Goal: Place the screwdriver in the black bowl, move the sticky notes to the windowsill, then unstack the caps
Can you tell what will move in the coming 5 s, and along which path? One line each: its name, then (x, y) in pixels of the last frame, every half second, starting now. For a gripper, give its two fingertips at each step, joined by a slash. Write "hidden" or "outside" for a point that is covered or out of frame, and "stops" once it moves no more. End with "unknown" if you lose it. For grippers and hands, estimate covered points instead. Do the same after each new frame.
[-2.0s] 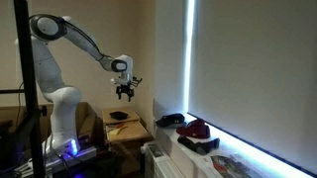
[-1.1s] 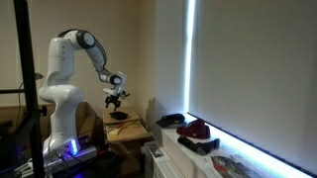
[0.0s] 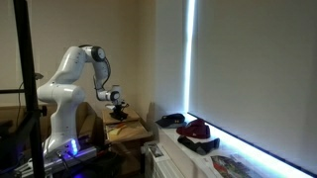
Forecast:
orange-handled screwdriver: (117, 127) (117, 127) (117, 127) (117, 127) (117, 126) (115, 118) (114, 109) (113, 103) (114, 105) (115, 107) (116, 109)
gripper: (121, 121)/(117, 118) (124, 122)/(119, 120) (124, 125)/(119, 123) (124, 127)/(120, 126) (123, 127)/(121, 126) (122, 121)/(121, 120) (120, 106)/(119, 104) (119, 104)/(119, 103) (123, 106)/(123, 104) (121, 111)/(122, 109) (115, 112)/(117, 111)

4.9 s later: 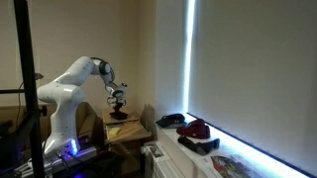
orange-handled screwdriver: (116, 108) (117, 110) (118, 113) (119, 115) stops
gripper: (116, 112)/(118, 111) (118, 114)/(120, 113) (120, 116)/(122, 115) (117, 116)/(122, 113) (117, 110)/(122, 106) (120, 106)/(123, 103) (121, 105)/(122, 103) (114, 107)/(114, 105) (109, 125)/(105, 123) (111, 127)/(106, 125) (114, 131)/(109, 130)

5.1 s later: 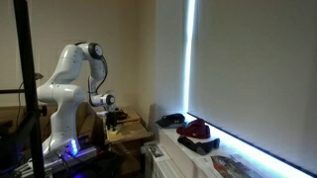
gripper: (114, 131)/(109, 130) (111, 137)/(106, 134) (114, 140)/(108, 136) (116, 138)/(111, 134) (119, 134)/(111, 132) (121, 131)/(113, 130) (122, 127)/(113, 127) (116, 129)/(107, 129) (116, 129)/(106, 129) (112, 131)/(102, 130) (115, 127)/(106, 127)

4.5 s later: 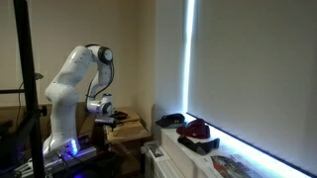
yellow sticky notes: (115, 131) (115, 131) (115, 131) (115, 131) (115, 131) (115, 131) (115, 131) (118, 130) (126, 123) (136, 120) (146, 119)
gripper: (112, 130)/(102, 130) (115, 128)/(105, 127) (122, 121)/(113, 121) (121, 120)/(113, 119) (121, 129)/(113, 128) (119, 131)/(113, 130) (119, 131)/(115, 130) (122, 130)/(120, 130) (132, 122)/(131, 121) (134, 119)/(133, 119) (156, 117)/(155, 116)

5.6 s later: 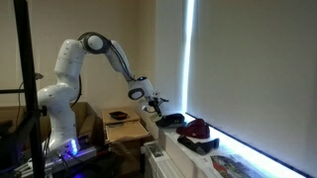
yellow sticky notes: (156, 117) (161, 118) (167, 119) (176, 121) (182, 124) (184, 127) (184, 130) (183, 133) stops
gripper: (160, 116)/(160, 115) (166, 120)/(166, 118) (173, 119)/(173, 118) (180, 121)/(181, 119) (186, 127)/(188, 126) (185, 126)/(191, 120) (179, 127)/(188, 120) (165, 130)/(172, 125) (160, 133)/(165, 128) (161, 133)/(166, 128) (166, 129)/(170, 123)

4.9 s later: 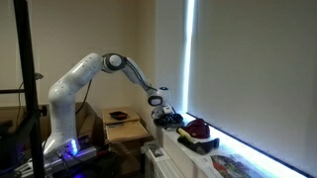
gripper: (166, 129)/(171, 124) (167, 127)/(171, 121) (174, 112)/(178, 104) (174, 102)/(177, 94) (174, 103)/(177, 94) (173, 119)/(178, 111) (171, 112)/(175, 104) (173, 104)/(176, 96) (173, 101)/(174, 93) (170, 104)/(170, 96) (167, 115)/(166, 109)

